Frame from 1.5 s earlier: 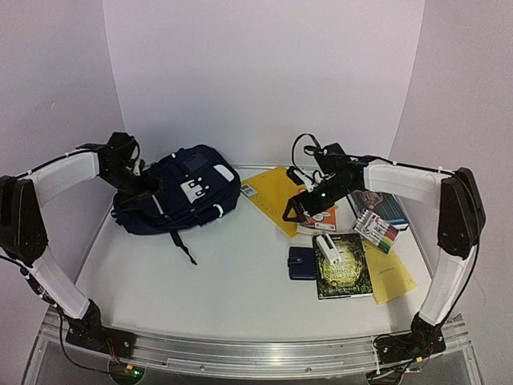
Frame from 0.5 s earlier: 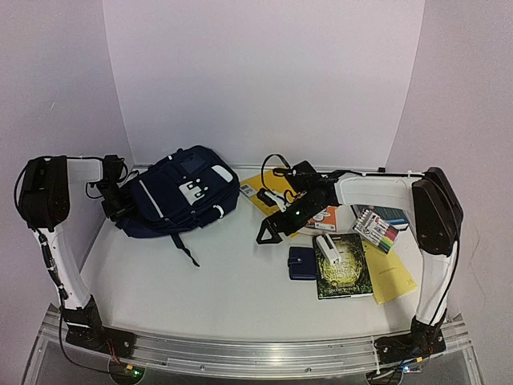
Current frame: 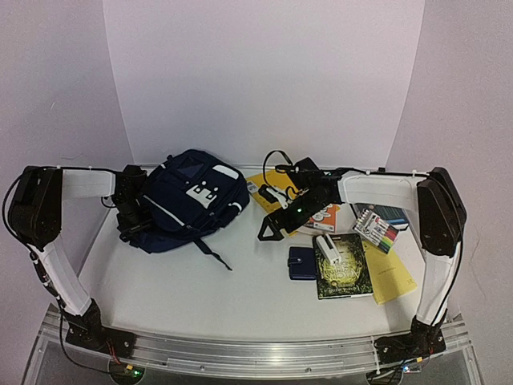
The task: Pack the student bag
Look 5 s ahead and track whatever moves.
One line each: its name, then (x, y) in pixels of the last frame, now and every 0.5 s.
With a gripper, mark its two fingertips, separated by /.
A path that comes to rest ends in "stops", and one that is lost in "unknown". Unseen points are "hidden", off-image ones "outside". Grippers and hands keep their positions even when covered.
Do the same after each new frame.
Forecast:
navy blue backpack: (187, 201) (191, 203) (194, 206) (202, 215) (212, 227) (212, 227) (212, 227) (212, 227) (212, 227) (212, 226) (214, 222)
left gripper: (128, 240)/(152, 226) (129, 232)/(149, 218) (131, 223)/(145, 209) (142, 240)/(154, 227) (152, 257)/(163, 241) (125, 238)/(145, 214) (128, 244)/(146, 220) (129, 245)/(146, 221) (130, 245)/(147, 222) (132, 246)/(148, 223) (133, 239)/(151, 218)
right gripper: (259, 239)/(277, 241) (261, 241)/(280, 242) (263, 242)/(282, 244) (262, 236)/(279, 238) (246, 225)/(262, 228) (199, 230)/(212, 238) (176, 246)/(187, 259) (172, 251)/(184, 264) (172, 249)/(182, 262) (171, 250)/(183, 264) (187, 237)/(197, 247)

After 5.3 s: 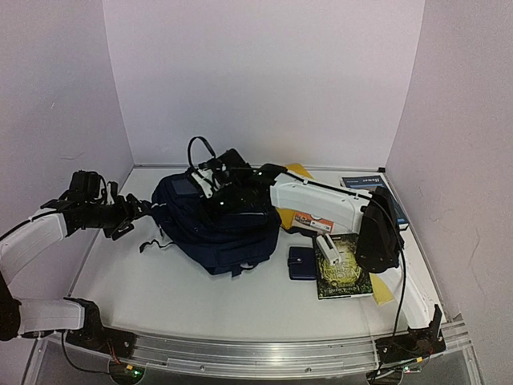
navy blue backpack: (217, 219) (219, 218) (220, 218) (221, 218) (222, 218) (223, 217) (223, 216) (224, 215) stops
left gripper: (134, 228)/(152, 209) (151, 244)/(161, 235) (159, 242)/(167, 232) (167, 239)/(172, 229) (170, 239)/(174, 229) (171, 240)/(175, 230) (171, 241)/(175, 231) (173, 240)/(177, 231) (176, 238)/(179, 230) (179, 236)/(182, 229) (180, 234)/(182, 228)
right gripper: (206, 216)/(212, 221) (204, 215)/(209, 219) (205, 213)/(210, 217) (205, 211)/(210, 215) (209, 206)/(213, 210) (213, 202)/(218, 205) (218, 197)/(223, 200) (221, 192)/(226, 196) (223, 189)/(228, 192) (225, 185)/(230, 188) (225, 184)/(230, 188)

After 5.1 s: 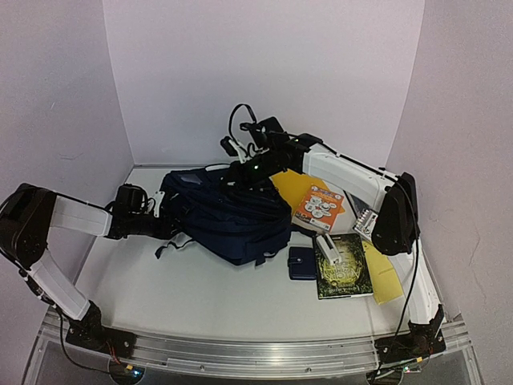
navy blue backpack: (227, 213) (227, 212) (219, 211) (216, 214) (216, 216) (216, 217) (214, 217) (211, 216) (209, 209) stops
left gripper: (180, 233)/(182, 228) (175, 225)/(176, 220) (183, 235)/(184, 229) (183, 249)/(187, 239) (184, 252)/(188, 242) (188, 254)/(193, 244) (202, 260)/(205, 251) (212, 261)/(215, 252) (219, 239)/(222, 227) (194, 221)/(200, 207) (174, 222)/(181, 210)
right gripper: (225, 184)/(230, 188) (224, 184)/(229, 187) (222, 189)/(227, 192) (239, 223)/(251, 232) (251, 246)/(264, 255) (253, 248)/(264, 255) (256, 245)/(264, 251) (259, 240)/(265, 245) (252, 232)/(259, 237) (250, 228)/(257, 234) (249, 225)/(256, 232)

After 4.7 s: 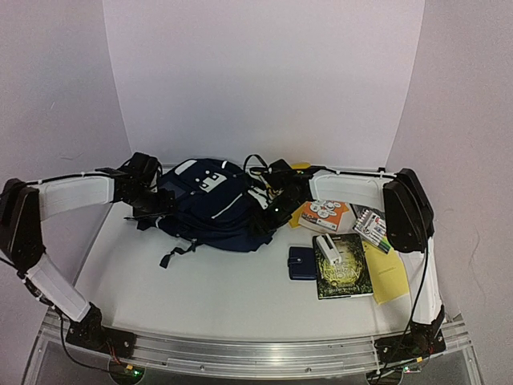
navy blue backpack: (208, 205) (206, 205) (205, 205) (204, 205) (199, 208) (193, 213) (188, 217) stops
left gripper: (170, 215)/(178, 201) (177, 229)/(184, 217) (184, 243)/(189, 234) (172, 204)/(182, 191) (168, 195)/(179, 182) (169, 209)/(179, 197) (170, 222)/(177, 210) (162, 222)/(170, 210) (161, 224)/(169, 212) (162, 232)/(169, 220) (160, 245)/(166, 233)
right gripper: (250, 228)/(257, 234) (247, 223)/(255, 229) (244, 218)/(252, 225) (251, 233)/(261, 237) (252, 240)/(263, 244) (247, 242)/(260, 246) (237, 247)/(251, 253) (206, 262)/(216, 275) (207, 259)/(216, 273) (213, 258)/(219, 270) (218, 257)/(220, 263)

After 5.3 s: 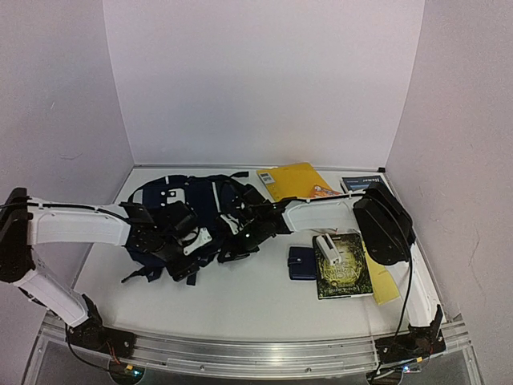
navy blue backpack: (191, 218) (192, 220) (190, 219) (188, 219) (188, 222) (188, 223) (188, 221) (188, 223) (190, 225) (192, 227) (200, 225)
left gripper: (193, 274)/(200, 264) (194, 273)/(200, 264) (183, 268)/(189, 261) (179, 268)/(185, 261) (200, 281)/(205, 274) (202, 280)/(208, 273) (186, 267)/(192, 260) (182, 267)/(189, 261) (187, 272)/(193, 266) (192, 277)/(198, 270) (183, 273)/(190, 265)
right gripper: (218, 257)/(220, 263) (221, 258)/(224, 264) (229, 256)/(231, 261) (235, 254)/(237, 258) (233, 260)/(236, 264) (234, 260)/(237, 264) (239, 255)/(241, 259) (242, 258)/(244, 262) (248, 254)/(250, 258) (255, 250)/(257, 254) (254, 257)/(256, 261)

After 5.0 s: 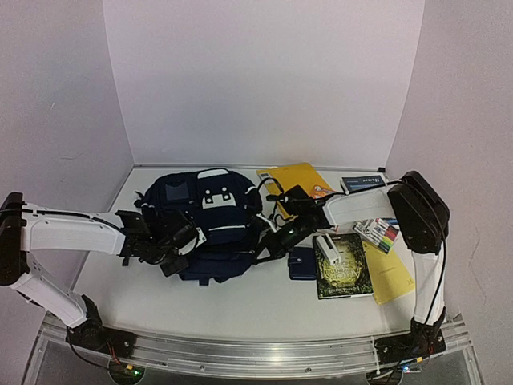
navy blue backpack: (201, 225) (209, 230) (209, 230) (207, 229) (205, 228) (202, 227) (202, 229) (190, 237) (185, 239) stops
left gripper: (181, 271)/(188, 264) (194, 282)/(204, 272) (213, 288)/(220, 281) (200, 287)/(208, 279) (188, 284)/(196, 277) (197, 283)/(204, 275) (223, 284)/(231, 277) (237, 283)/(244, 276) (238, 265)/(246, 254) (244, 243)/(257, 223) (246, 244)/(258, 225)
right gripper: (252, 259)/(255, 263) (239, 267)/(241, 271) (239, 267)/(241, 271) (248, 252)/(250, 256) (258, 237)/(260, 241) (256, 221)/(259, 225) (250, 212)/(252, 217) (238, 208)/(241, 214) (257, 189)/(268, 193) (292, 194)/(303, 197) (314, 208)/(325, 210)

